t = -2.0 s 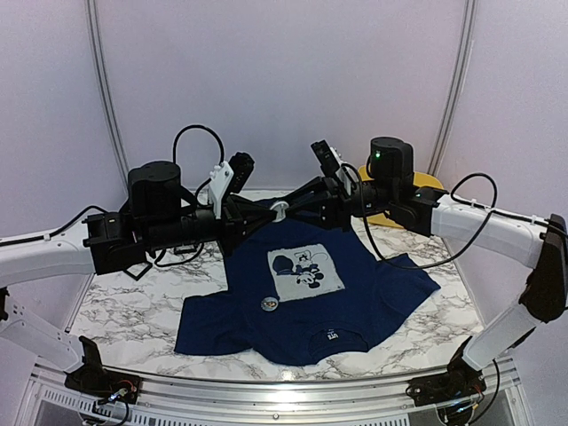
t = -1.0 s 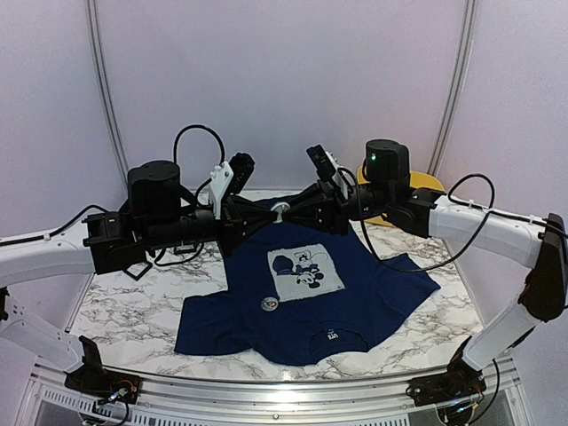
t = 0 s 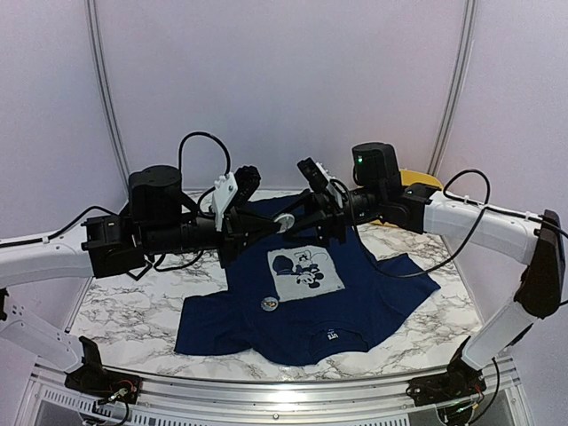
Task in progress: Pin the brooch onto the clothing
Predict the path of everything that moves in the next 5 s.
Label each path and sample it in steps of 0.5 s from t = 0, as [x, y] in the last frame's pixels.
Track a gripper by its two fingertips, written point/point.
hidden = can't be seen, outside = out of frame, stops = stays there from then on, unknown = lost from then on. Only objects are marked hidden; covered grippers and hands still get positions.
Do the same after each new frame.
round brooch with dark pattern and silver back: [284, 223] [280, 220] [277, 218] [277, 218] [276, 217] [275, 219] [276, 220] [280, 226] [285, 262] [285, 258] [291, 253]
robot's left gripper: [278, 225]/[278, 225] [273, 222]/[273, 222] [273, 222]/[273, 222] [273, 221]/[273, 221] [271, 219]/[271, 219] [269, 221]/[269, 221] [269, 221]/[269, 221] [231, 219]/[252, 232] [195, 302]/[210, 305] [173, 299]/[192, 303] [266, 289]/[276, 303]
robot's right gripper: [283, 238]/[277, 221] [291, 227]/[287, 215] [289, 212]/[287, 203] [288, 216]/[286, 209] [285, 218]/[285, 217] [282, 220]/[281, 217] [281, 218]/[281, 218] [288, 226]/[288, 226] [291, 263]/[292, 263] [292, 259]/[292, 258] [295, 248]/[295, 248]

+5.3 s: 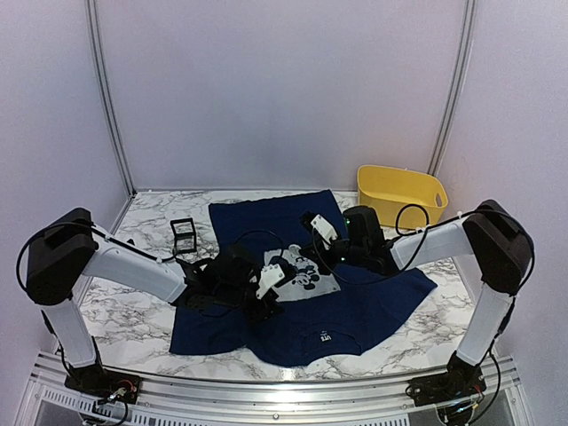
round brooch with dark pattern and silver back: [295, 250] [295, 253] [295, 257] [295, 256] [292, 271] [289, 287] [285, 294] [280, 301] [278, 306] [276, 309] [274, 311]
robot's left gripper: [276, 297]/[282, 309] [271, 293]/[278, 308] [273, 306]/[277, 322] [278, 315]/[278, 318] [279, 314]/[279, 314] [273, 312]/[274, 315] [267, 316]/[268, 319] [269, 316]/[269, 316] [270, 313]/[270, 313] [270, 313]/[270, 313] [265, 311]/[267, 315]
robot's right gripper: [301, 252]/[301, 252] [302, 251]/[302, 251] [303, 257]/[303, 257] [301, 259]/[301, 259] [301, 285]/[301, 284] [294, 294]/[294, 293] [290, 296]/[291, 295] [285, 302]/[285, 302] [283, 311]/[283, 311] stops

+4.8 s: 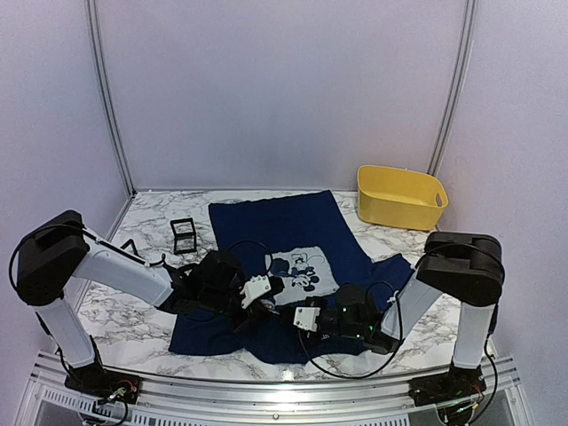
robot's left gripper: [269, 315]/[269, 315] [262, 305]/[266, 316] [266, 306]/[268, 311] [268, 310]/[268, 310] [267, 310]/[267, 310] [265, 313]/[265, 313] [264, 312]/[264, 312] [265, 311]/[265, 311] [265, 312]/[265, 312] [263, 313]/[263, 313] [262, 309]/[262, 309]
robot's right gripper: [280, 316]/[280, 315] [280, 315]/[280, 315] [279, 315]/[279, 314] [280, 315]/[281, 306] [286, 322]/[286, 321] [286, 327]/[290, 304] [272, 316]/[270, 302] [274, 316]/[273, 312] [273, 315]/[272, 312] [271, 313]/[270, 311] [270, 307]/[270, 305]

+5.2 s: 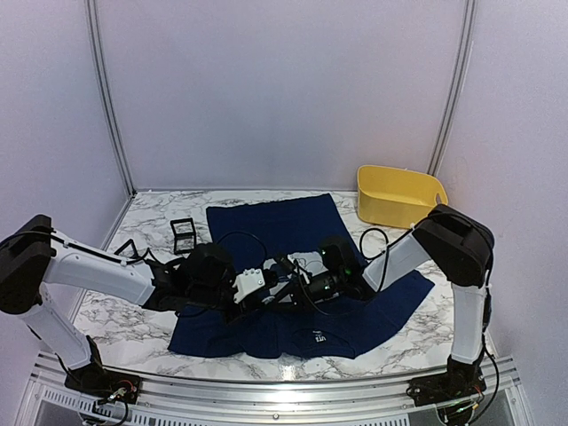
round brooch with dark pattern and silver back: [268, 302] [270, 303] [271, 308] [271, 313] [270, 310] [268, 307] [271, 302] [272, 302] hidden hidden [269, 320]
robot's left gripper: [263, 306]/[263, 306] [264, 306]/[264, 306] [264, 312]/[264, 312] [265, 317]/[265, 317] [265, 317]/[265, 317] [263, 313]/[263, 313] [266, 305]/[266, 305] [266, 305]/[266, 305] [261, 308]/[261, 308] [261, 308]/[261, 346] [235, 251]/[249, 266]
robot's right gripper: [271, 305]/[271, 304] [274, 306]/[274, 304] [280, 310]/[279, 302] [278, 320]/[276, 309] [272, 321]/[271, 315] [269, 313]/[269, 310] [273, 302]/[273, 300] [275, 303]/[275, 300] [284, 293]/[285, 285] [295, 268]/[301, 258] [325, 229]/[326, 229]

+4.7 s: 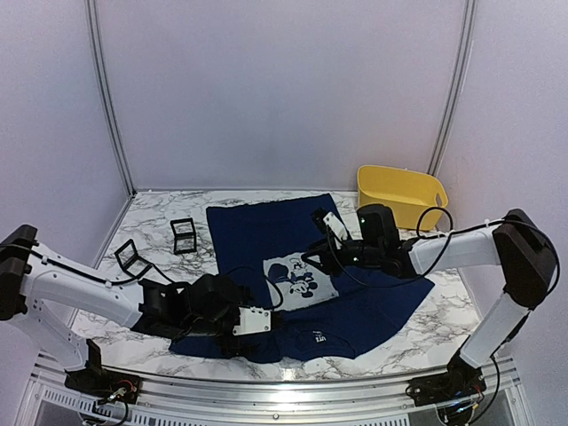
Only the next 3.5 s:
round brooch with dark pattern and silver back: hidden [269, 320] [272, 306] [272, 305] [271, 307] [271, 327] [271, 334] [271, 334]
navy Mickey Mouse T-shirt: [294, 285] [294, 285] [296, 274] [296, 273] [296, 274] [289, 288] [287, 293] [287, 293]
round light blue brooch: hidden [264, 313] [265, 292] [265, 292] [265, 293] [262, 312] [261, 318] [261, 318]
robot's left gripper: [257, 300]/[259, 342] [232, 248]/[246, 256] [224, 227]/[240, 236] [210, 213]/[231, 224] [187, 311]/[206, 320] [176, 341]/[196, 349] [159, 319]/[185, 328] [150, 286]/[177, 287]
robot's right gripper: [304, 257]/[311, 248] [331, 235]/[331, 235] [333, 223]/[333, 223] [322, 221]/[322, 221] [293, 339]/[293, 339] [299, 367]/[299, 367] [337, 275]/[337, 275] [395, 257]/[402, 257]

